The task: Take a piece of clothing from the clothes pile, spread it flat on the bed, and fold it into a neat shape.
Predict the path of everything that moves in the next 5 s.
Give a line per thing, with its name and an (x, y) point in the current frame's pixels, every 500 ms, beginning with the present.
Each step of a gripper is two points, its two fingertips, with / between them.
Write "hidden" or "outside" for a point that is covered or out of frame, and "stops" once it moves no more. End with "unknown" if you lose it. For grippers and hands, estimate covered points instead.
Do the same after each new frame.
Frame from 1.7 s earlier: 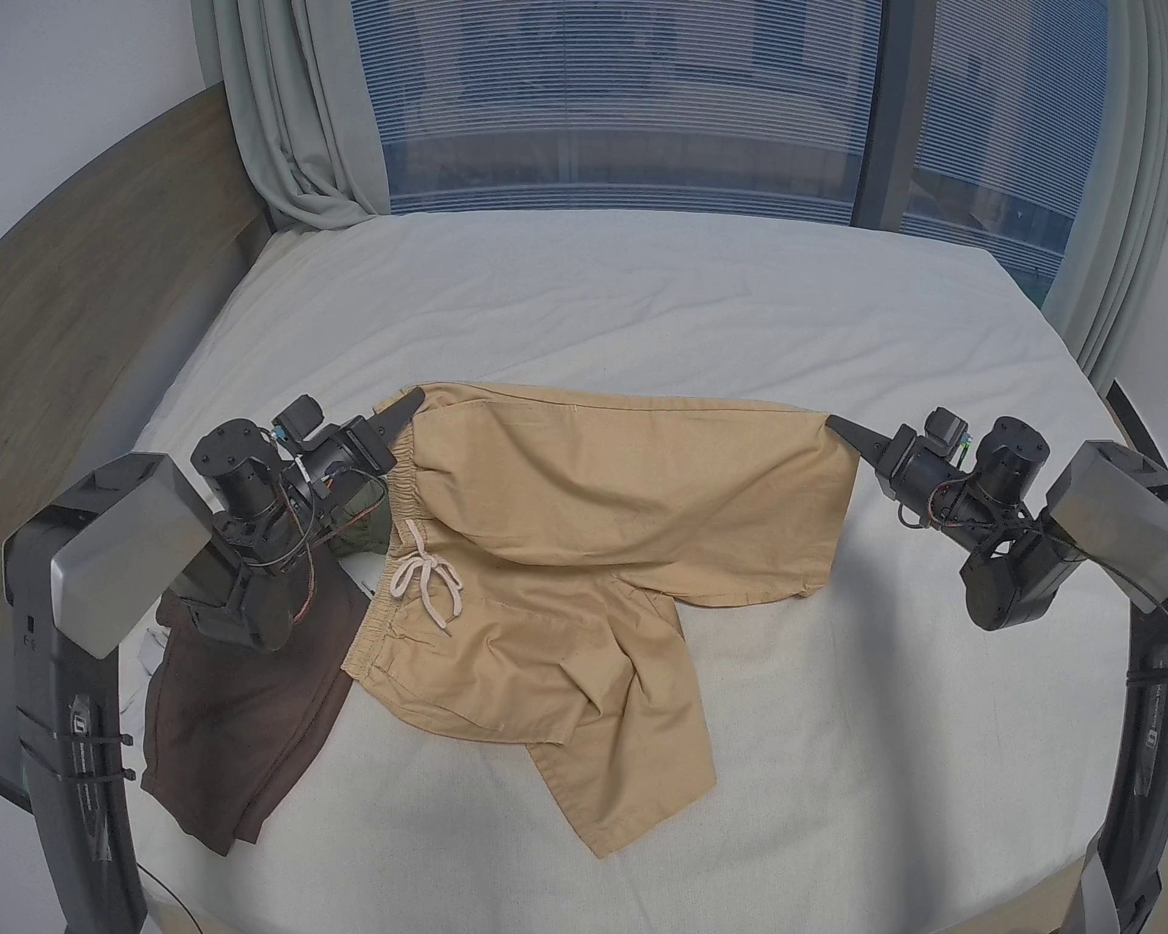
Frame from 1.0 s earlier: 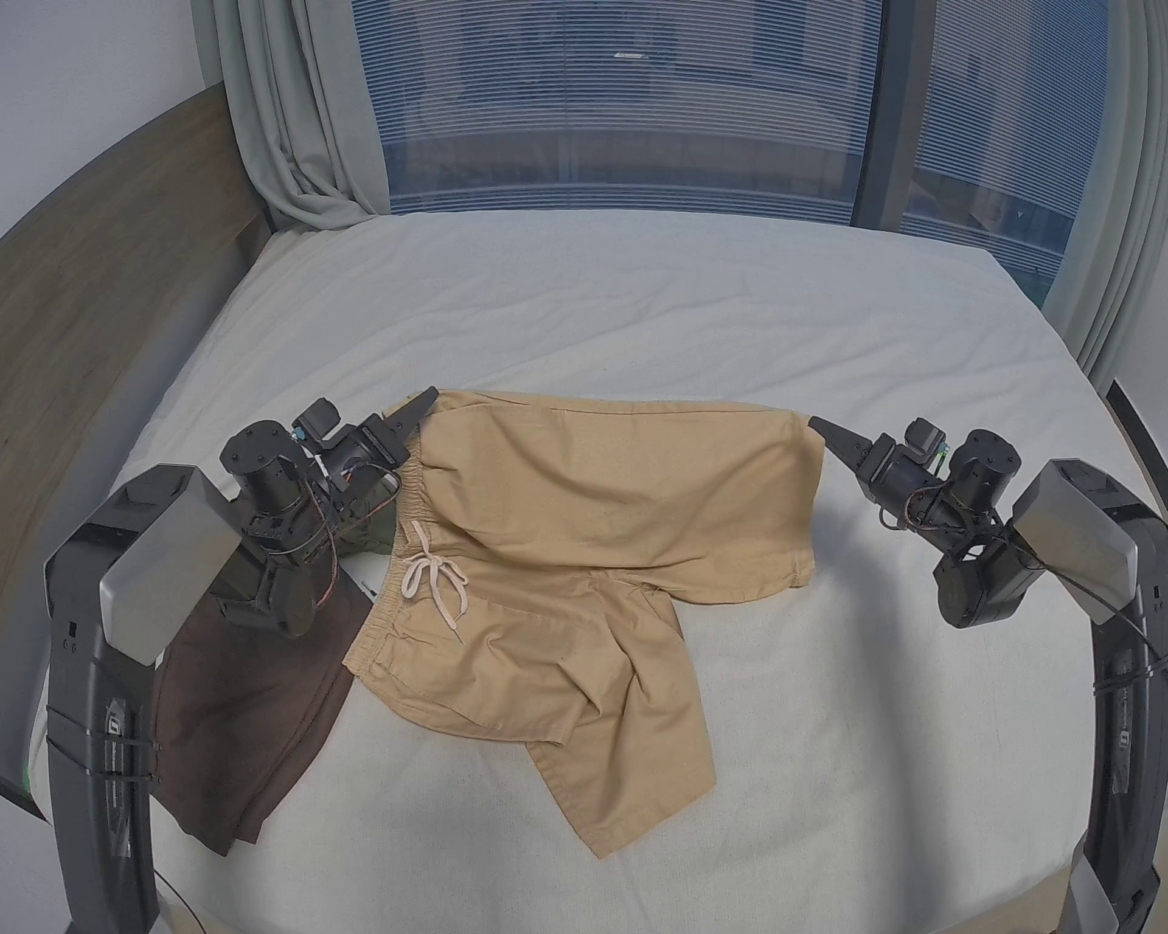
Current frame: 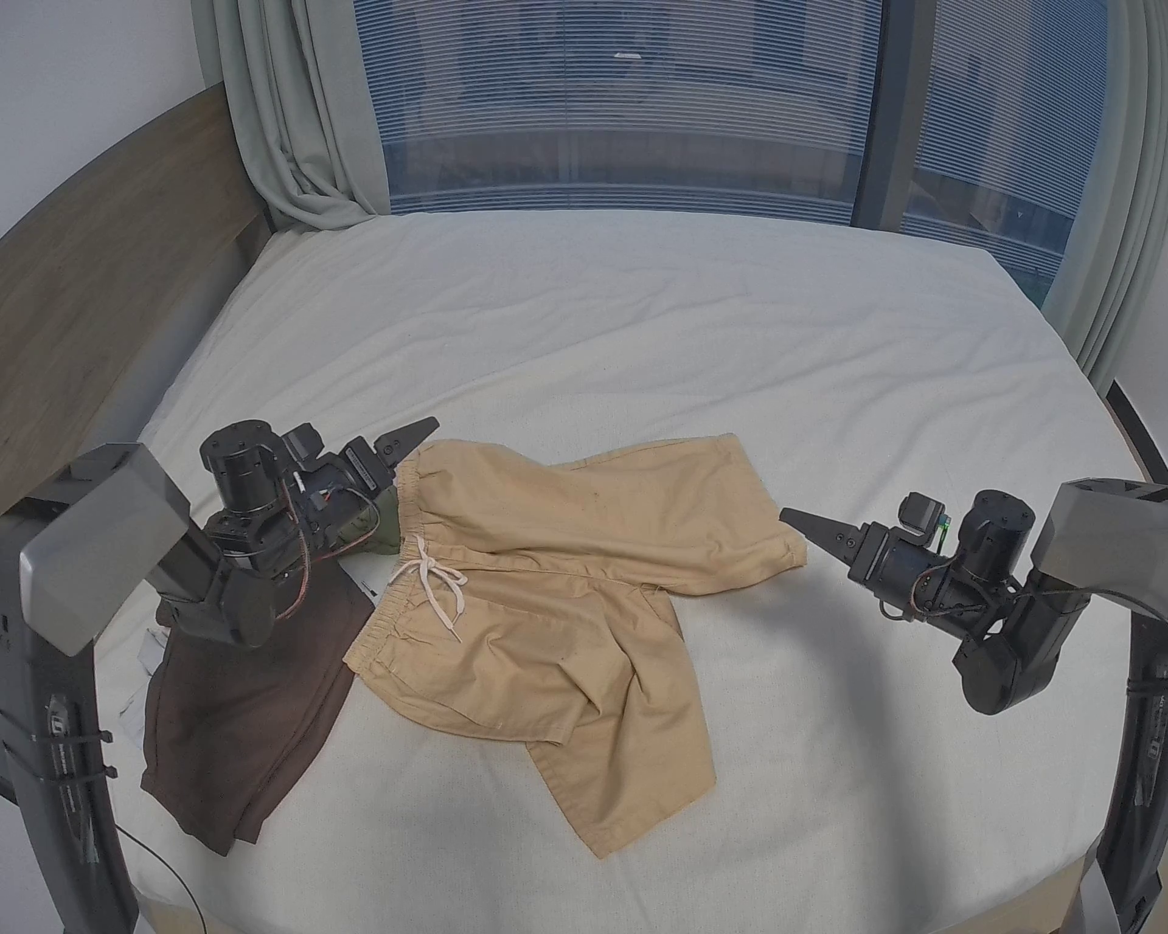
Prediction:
robot's left gripper: (391, 460)/(431, 423) (359, 474)/(395, 441) (348, 497)/(390, 474) (357, 541)/(403, 522) (361, 548)/(407, 530) (367, 550)/(412, 532) (371, 550)/(416, 534) (372, 552)/(418, 536) stops
robot's right gripper: (786, 511)/(811, 529) (769, 538)/(799, 548) (763, 547)/(795, 556) (744, 587)/(778, 596) (716, 638)/(754, 645) (684, 682)/(727, 686) (670, 706)/(708, 707) (701, 685)/(704, 686) (713, 651)/(715, 651) (695, 668)/(720, 667) (701, 716)/(750, 720)

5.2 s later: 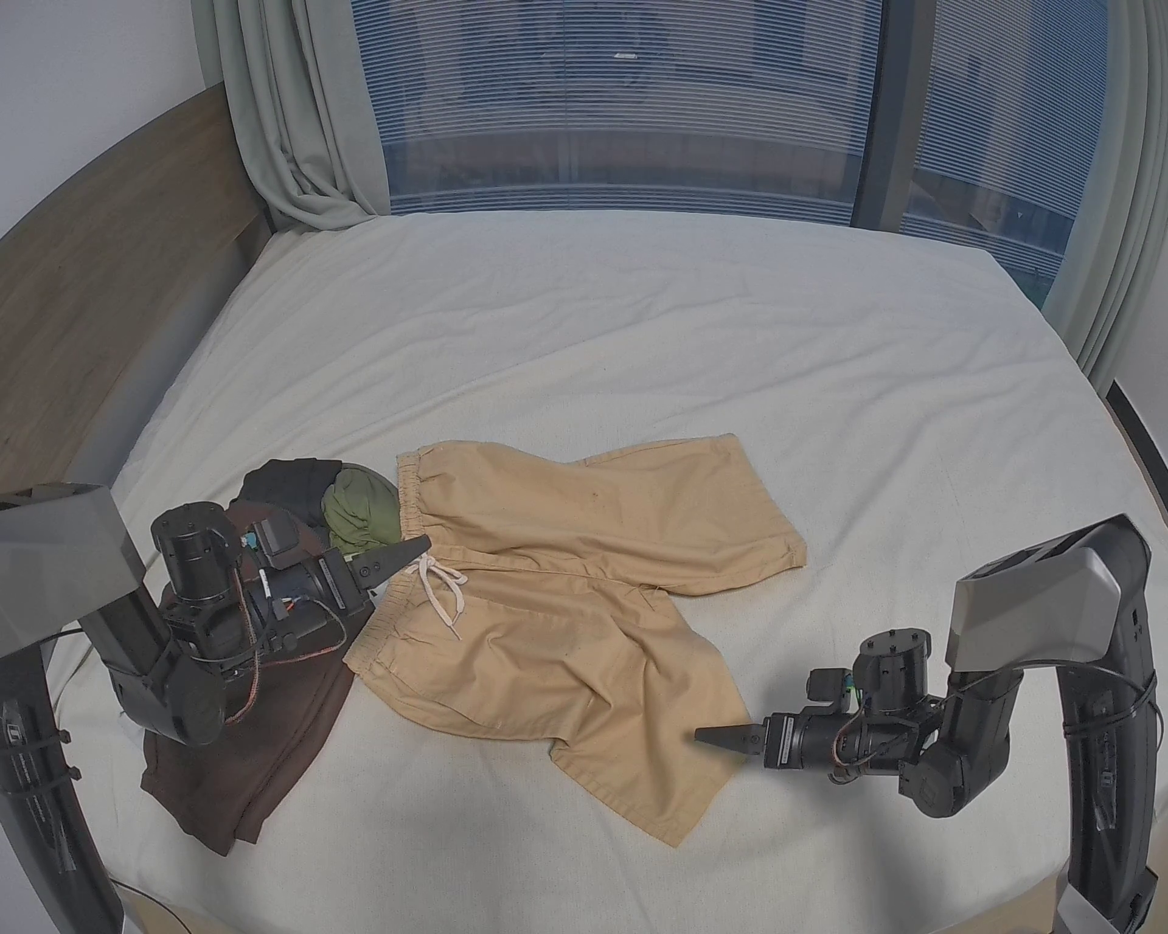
robot's left gripper: (379, 555)/(425, 540) (379, 554)/(425, 540) (380, 551)/(425, 537) (382, 554)/(427, 541) (382, 553)/(427, 540) (384, 553)/(430, 540) (384, 553)/(430, 540) (387, 553)/(432, 541) (389, 555)/(435, 543) (387, 559)/(433, 547) (373, 576)/(420, 566)
robot's right gripper: (699, 731)/(749, 734) (679, 731)/(728, 739) (684, 647)/(726, 664) (702, 664)/(745, 687) (720, 645)/(760, 674) (729, 625)/(768, 656) (761, 622)/(763, 624) (771, 576)/(773, 578) (783, 560)/(785, 562) (776, 535)/(810, 555) (760, 531)/(803, 554)

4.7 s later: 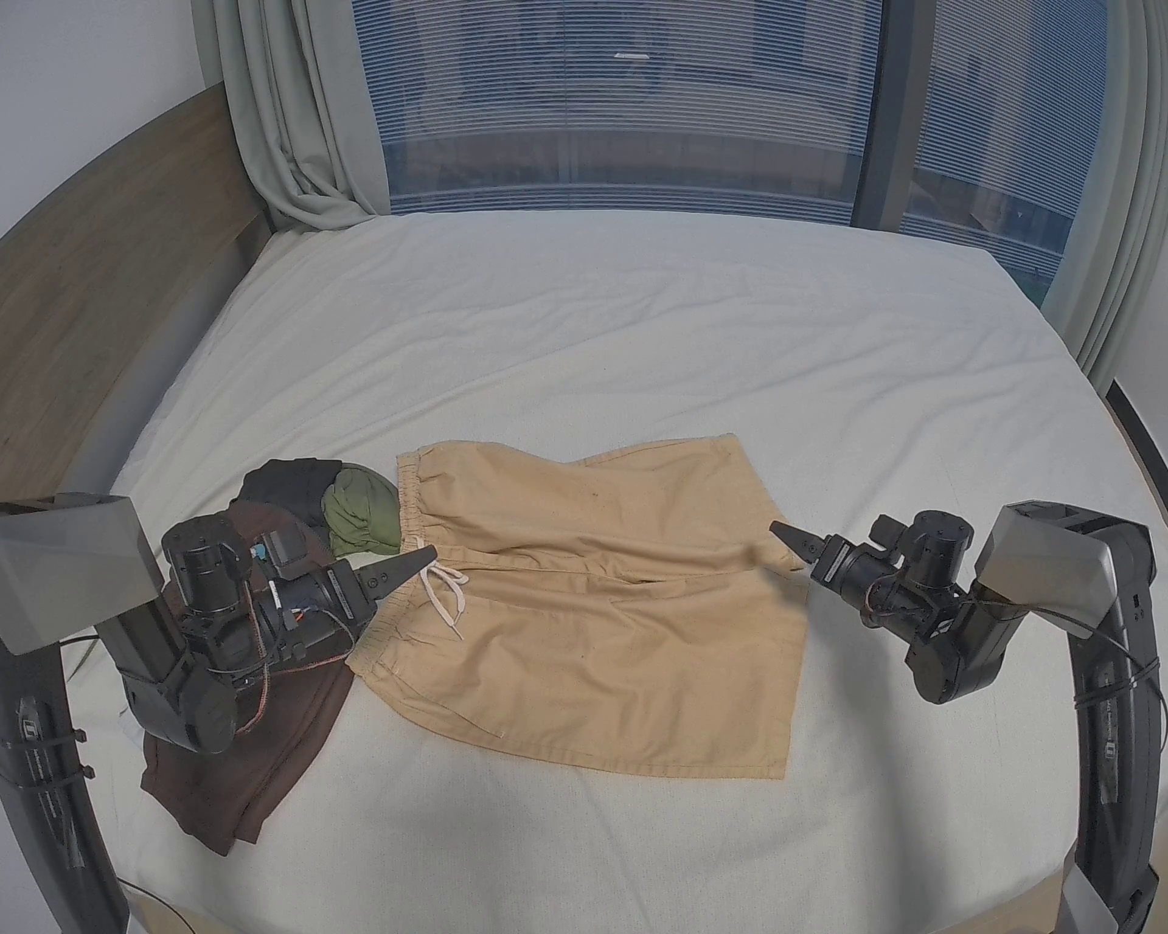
robot's left gripper: (385, 564)/(431, 552) (365, 596)/(414, 592) (348, 638)/(396, 630) (348, 656)/(395, 646) (363, 657)/(390, 651) (373, 652)/(376, 652) (374, 643)/(377, 642) (375, 643)/(378, 642) (375, 643)/(378, 642) (375, 643)/(378, 643) (390, 659)/(393, 659)
robot's right gripper: (777, 522)/(818, 546) (743, 550)/(788, 571) (723, 573)/(772, 588) (723, 572)/(772, 587) (723, 572)/(772, 586) (736, 621)/(787, 632) (758, 699)/(812, 705) (744, 748)/(799, 751) (724, 760)/(779, 768) (753, 759)/(757, 760) (790, 750)/(794, 751)

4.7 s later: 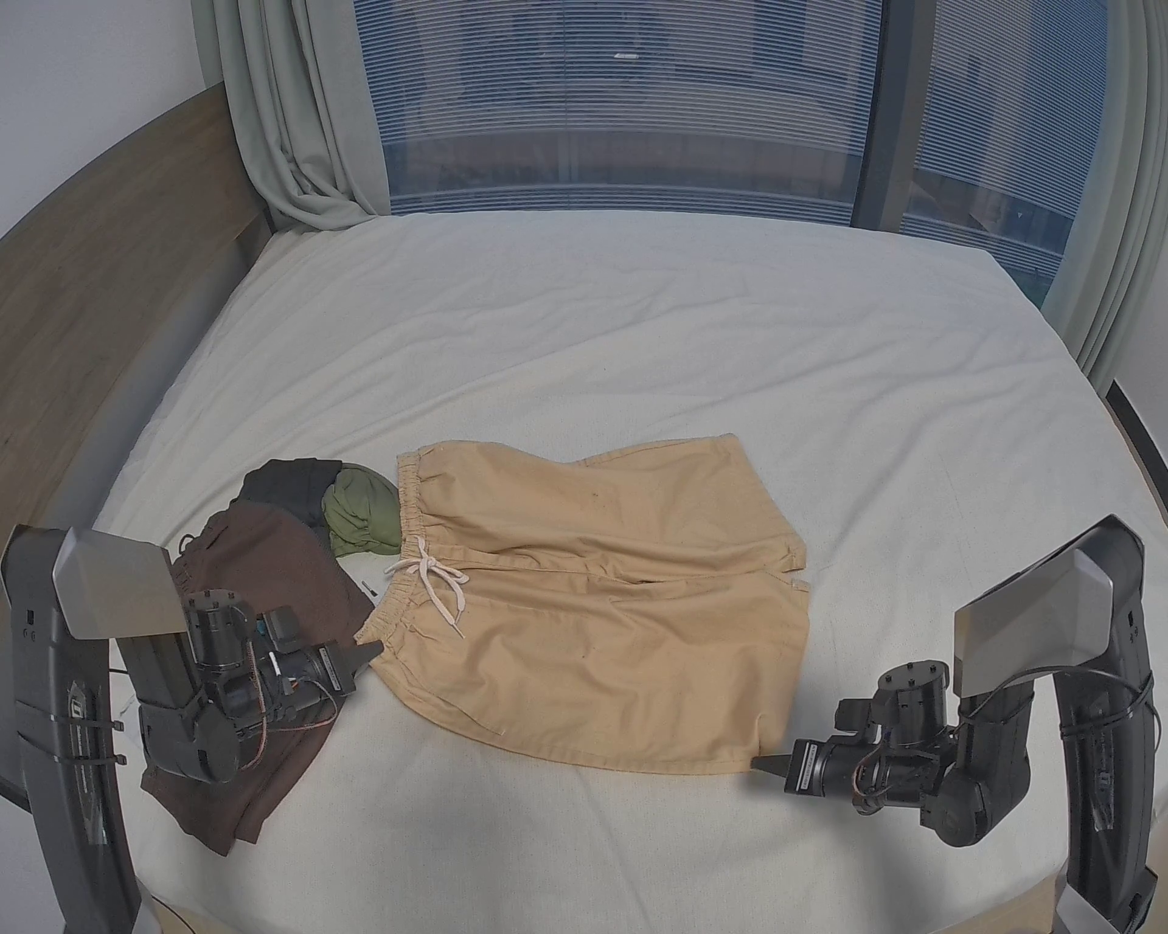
tan drawstring shorts: (597, 604) (601, 614) (605, 623) (608, 631) (609, 632) (609, 633) (610, 638) (611, 652) (611, 655) (611, 652) (611, 641)
robot's left gripper: (375, 644)/(379, 643) (402, 686)/(406, 686) (378, 728)/(382, 728) (384, 732)/(388, 732) (388, 733)/(392, 734) (386, 732)/(390, 733) (383, 750)/(387, 751) (378, 778)/(382, 779) (377, 777)/(382, 778) (381, 768)/(385, 769) (376, 710)/(380, 710)
robot's right gripper: (757, 758)/(762, 759) (818, 750)/(822, 751) (825, 757)/(829, 758) (794, 767)/(847, 770) (775, 778)/(816, 781) (802, 774)/(805, 774) (825, 784)/(828, 785) (832, 800)/(835, 800) (831, 798)/(834, 798) (829, 804)/(832, 804) (838, 756)/(841, 756)

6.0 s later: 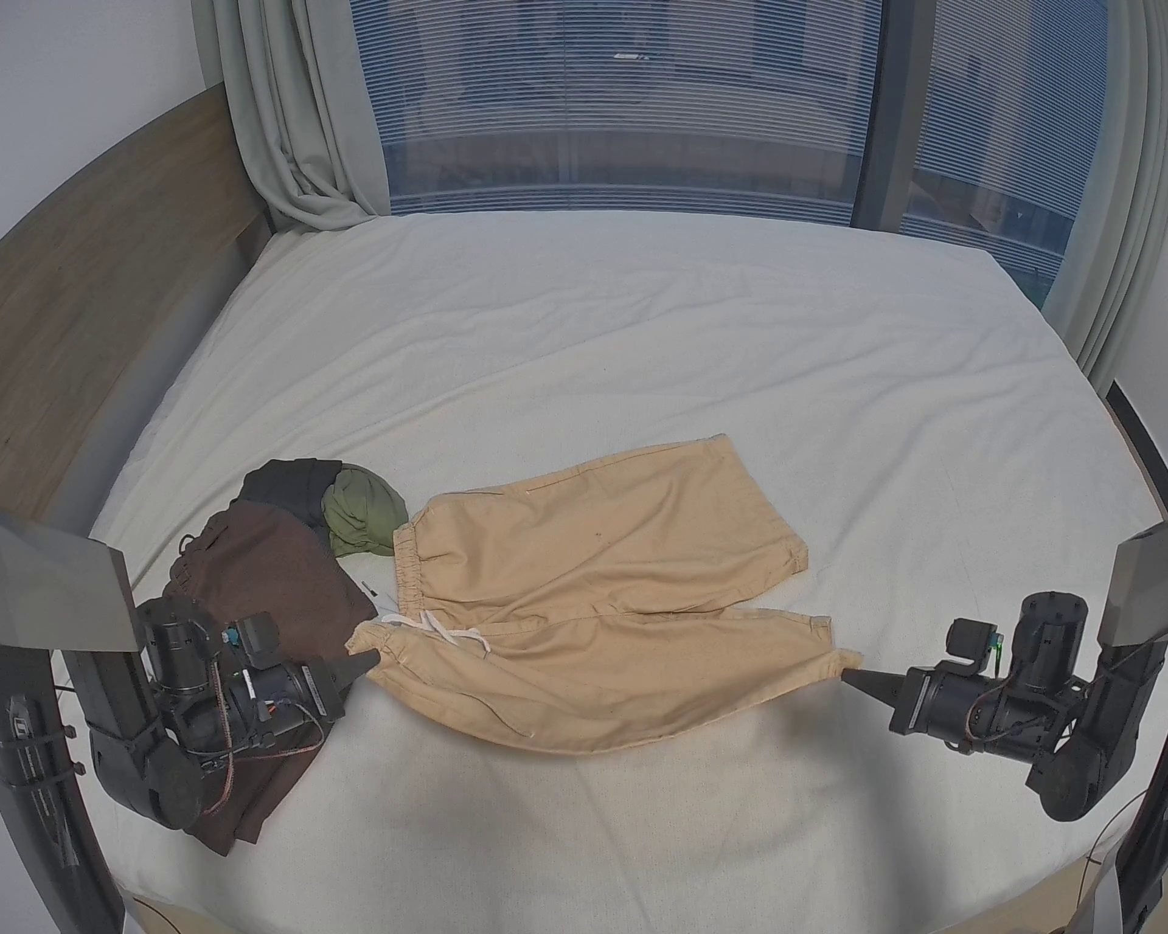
tan drawstring shorts: (610, 600) (613, 581) (615, 563) (617, 550) (618, 538) (616, 533) (613, 531) (610, 531) (607, 532) (602, 535) (597, 537)
robot's left gripper: (371, 652)/(375, 652) (376, 618)/(380, 617) (382, 598)/(386, 597) (380, 578)/(384, 576) (376, 561)/(379, 559) (378, 536)/(381, 534) (384, 527)/(387, 524) (389, 517)/(393, 515) (392, 515)/(398, 510) (367, 527)/(410, 491) (366, 521)/(411, 485)
robot's right gripper: (847, 666)/(850, 666) (852, 583)/(855, 584) (843, 522)/(846, 522) (841, 463)/(843, 464) (843, 422)/(845, 424) (828, 432)/(831, 433) (806, 408)/(808, 409) (791, 410)/(793, 412) (774, 428)/(777, 430) (751, 434)/(796, 460) (753, 490)/(797, 517)

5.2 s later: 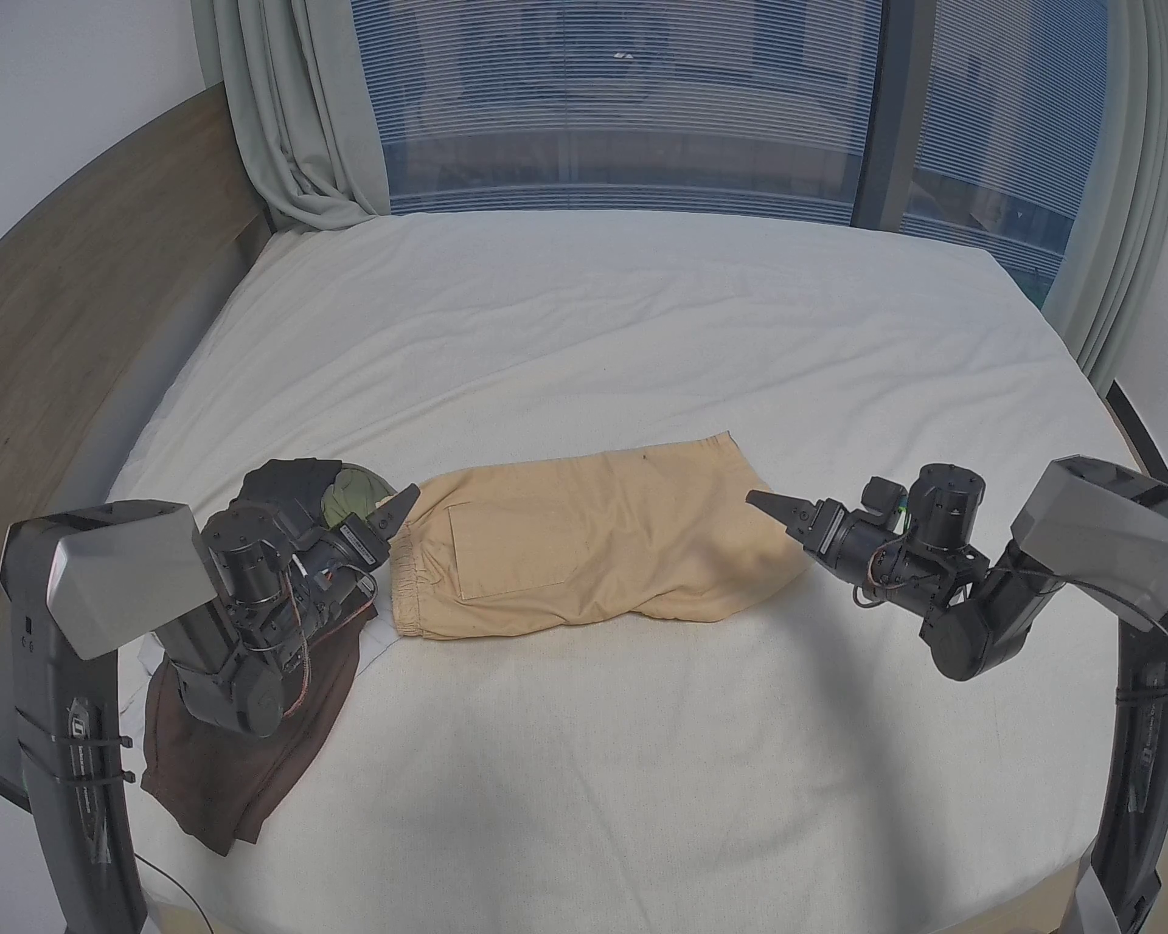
tan drawstring shorts: (595, 538) (595, 538) (595, 538) (595, 538) (595, 538) (595, 538) (597, 542) (607, 553) (630, 580) (659, 617) (677, 640)
robot's left gripper: (366, 524)/(414, 491) (344, 526)/(412, 526) (337, 531)/(407, 537) (339, 531)/(409, 538) (338, 532)/(408, 538) (339, 534)/(409, 540) (340, 539)/(410, 545) (342, 543)/(412, 550) (347, 554)/(416, 561) stops
robot's right gripper: (752, 496)/(790, 527) (737, 537)/(776, 567) (732, 569)/(772, 598) (723, 579)/(764, 607) (677, 581)/(721, 607) (648, 571)/(689, 602) (669, 594)/(671, 596) (684, 608)/(687, 610) (709, 634)/(712, 636) (751, 676)/(754, 677) (777, 720)/(780, 721)

